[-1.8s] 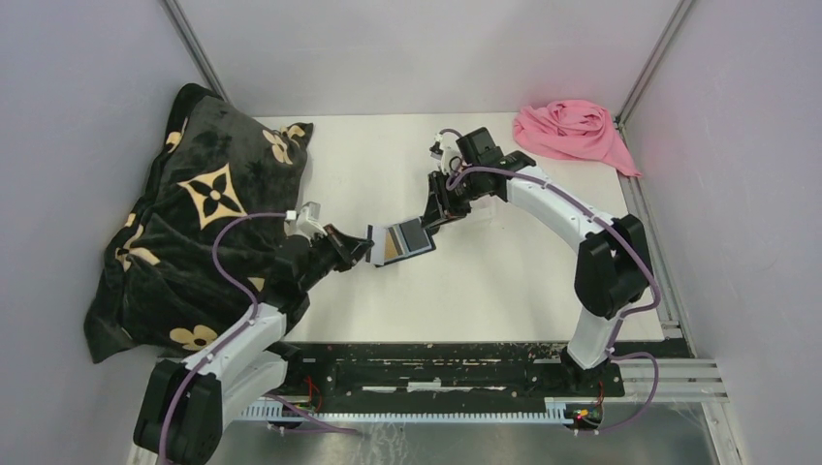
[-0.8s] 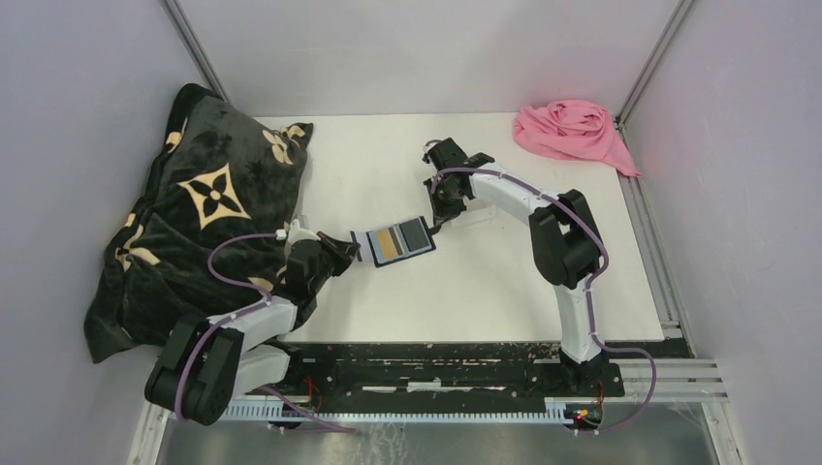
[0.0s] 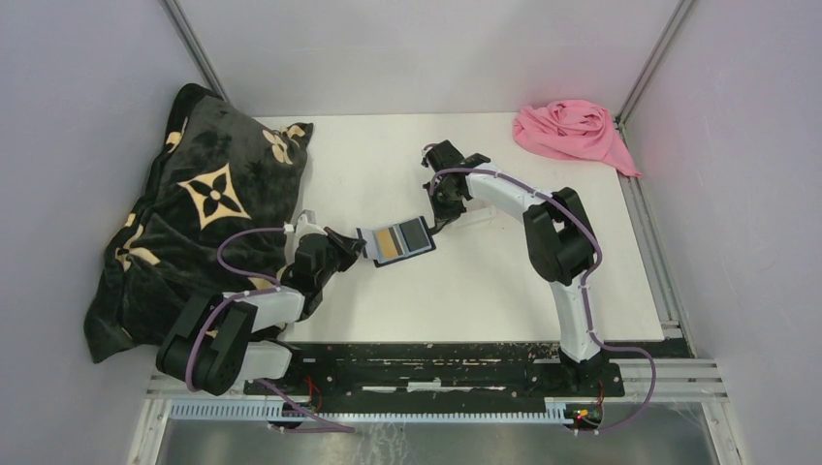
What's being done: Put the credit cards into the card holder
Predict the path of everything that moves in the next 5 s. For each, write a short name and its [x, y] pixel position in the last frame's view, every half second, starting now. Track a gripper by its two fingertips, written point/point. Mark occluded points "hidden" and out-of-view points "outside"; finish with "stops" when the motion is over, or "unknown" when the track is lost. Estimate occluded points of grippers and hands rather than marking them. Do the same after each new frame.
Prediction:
silver credit card with dark stripe: [369, 244] [370, 244] [369, 245] [370, 245] [372, 245] [375, 242] [380, 240] [390, 236] [402, 233] stops
robot's left gripper: [363, 241]/[363, 241] [365, 241]/[365, 241] [363, 241]/[363, 241] [364, 244]/[364, 244] [366, 243]/[366, 243] [370, 240]/[370, 240] [374, 238]/[374, 238] [382, 234]/[382, 234] [399, 229]/[399, 229] stops

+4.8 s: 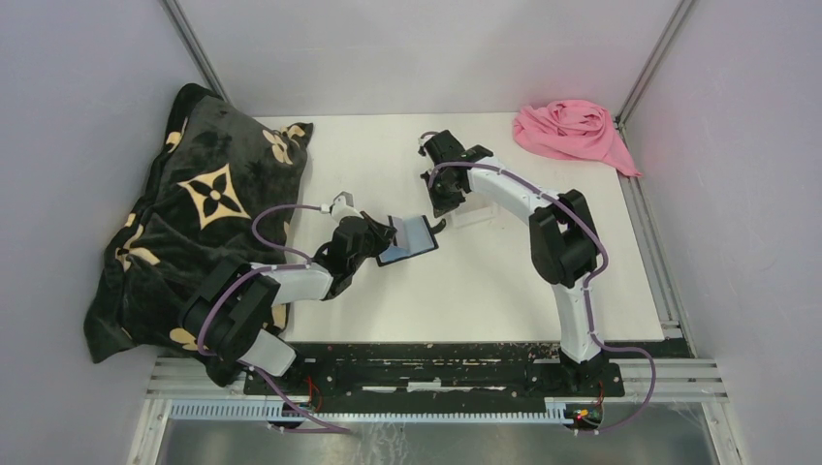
silver credit card with dark stripe: [399, 234] [397, 239] [397, 240] [397, 241] [394, 241] [391, 241] [389, 243] [389, 244] stops
robot's left gripper: [394, 229]/[394, 229] [391, 236]/[391, 236] [394, 238]/[394, 238] [396, 238]/[396, 238] [395, 238]/[395, 238] [394, 236]/[394, 236] [393, 236]/[393, 236] [395, 238]/[395, 238] [397, 239]/[397, 239] [401, 243]/[401, 243] [407, 240]/[407, 240]
robot's right gripper: [436, 215]/[436, 215] [428, 218]/[428, 218] [428, 225]/[428, 225] [431, 232]/[431, 232] stops

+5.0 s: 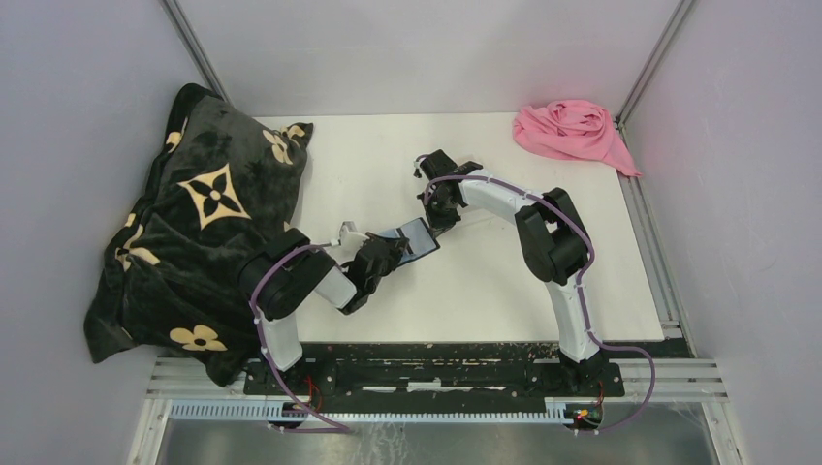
robot's left gripper: [408, 240]/[408, 240] [407, 245]/[410, 240] [399, 253]/[407, 246] [399, 254]/[409, 246] [404, 249]/[413, 244] [406, 248]/[412, 244] [408, 246]/[412, 244] [407, 247]/[411, 244] [401, 251]/[410, 245] [392, 252]/[408, 243] [376, 243]/[396, 230]

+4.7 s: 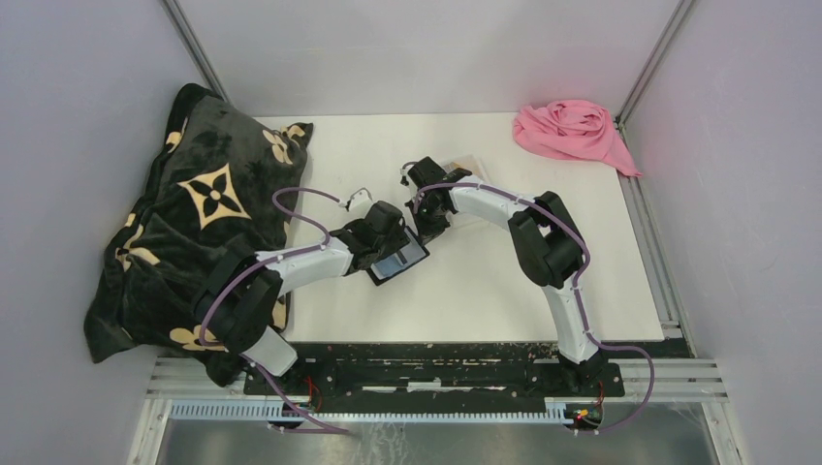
robot's left gripper: [387, 246]/[404, 236] [361, 252]/[384, 235] [356, 277]/[378, 256] [362, 276]/[383, 254] [365, 269]/[381, 252] [368, 255]/[382, 238] [375, 247]/[389, 231] [383, 242]/[396, 226] stops

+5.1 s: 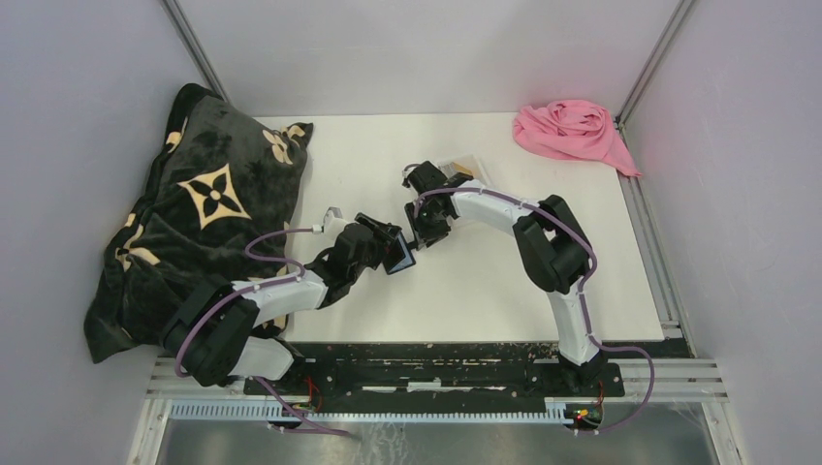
robot's left gripper: [388, 244]/[398, 228] [390, 246]/[401, 230] [394, 249]/[404, 232] [396, 251]/[405, 234] [395, 251]/[404, 234] [395, 251]/[404, 234] [395, 251]/[404, 234] [394, 252]/[402, 235] [394, 251]/[394, 249] stops
robot's right gripper: [417, 247]/[426, 244] [419, 242]/[429, 240] [417, 238]/[426, 236] [417, 236]/[422, 235] [417, 235]/[420, 235] [417, 236]/[420, 235] [418, 236]/[418, 236] [410, 238]/[410, 238] [409, 245]/[409, 245] [403, 246]/[403, 246] [400, 250]/[400, 250]

